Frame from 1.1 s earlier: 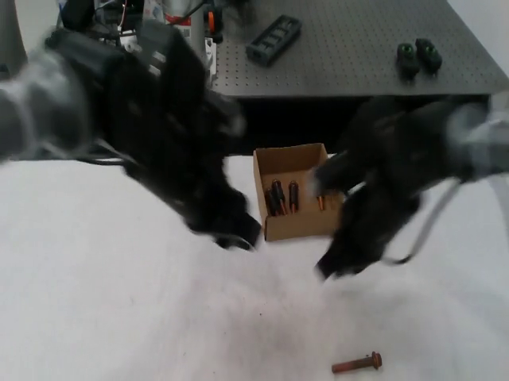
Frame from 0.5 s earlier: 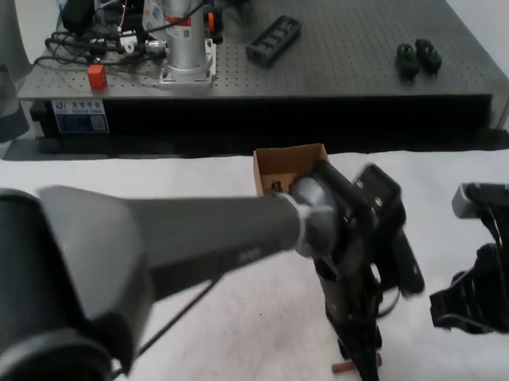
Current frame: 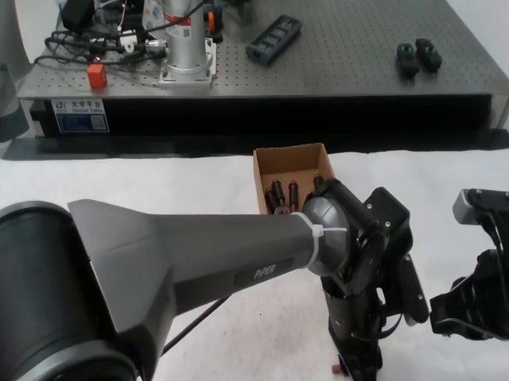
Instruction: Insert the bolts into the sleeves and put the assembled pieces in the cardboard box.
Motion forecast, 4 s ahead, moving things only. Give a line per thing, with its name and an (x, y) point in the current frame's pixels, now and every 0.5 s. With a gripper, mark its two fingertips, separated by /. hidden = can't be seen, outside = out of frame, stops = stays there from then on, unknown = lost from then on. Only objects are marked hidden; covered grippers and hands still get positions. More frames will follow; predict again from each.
copper bolt: (358, 364) (353, 346) (314, 150) (326, 151) (329, 153) (329, 145) (333, 148) (334, 141) (333, 130)
black sleeve: (441, 317) (444, 302) (389, 265) (331, 244) (326, 242) (327, 217) (328, 202) (331, 166) (333, 124)
left gripper: (367, 379)/(357, 363) (379, 379)/(359, 343) (329, 140)/(323, 130) (333, 138)/(329, 125) (336, 138)/(332, 125) (336, 128)/(332, 115) (341, 133)/(336, 120) (302, 141)/(296, 126) (251, 149)/(244, 131)
right gripper: (436, 325)/(433, 307) (438, 310)/(437, 293) (381, 271)/(382, 259) (322, 250)/(324, 238) (317, 248)/(319, 236) (317, 223)/(319, 211) (317, 207)/(320, 195) (322, 171)/(324, 159) (327, 129)/(328, 118)

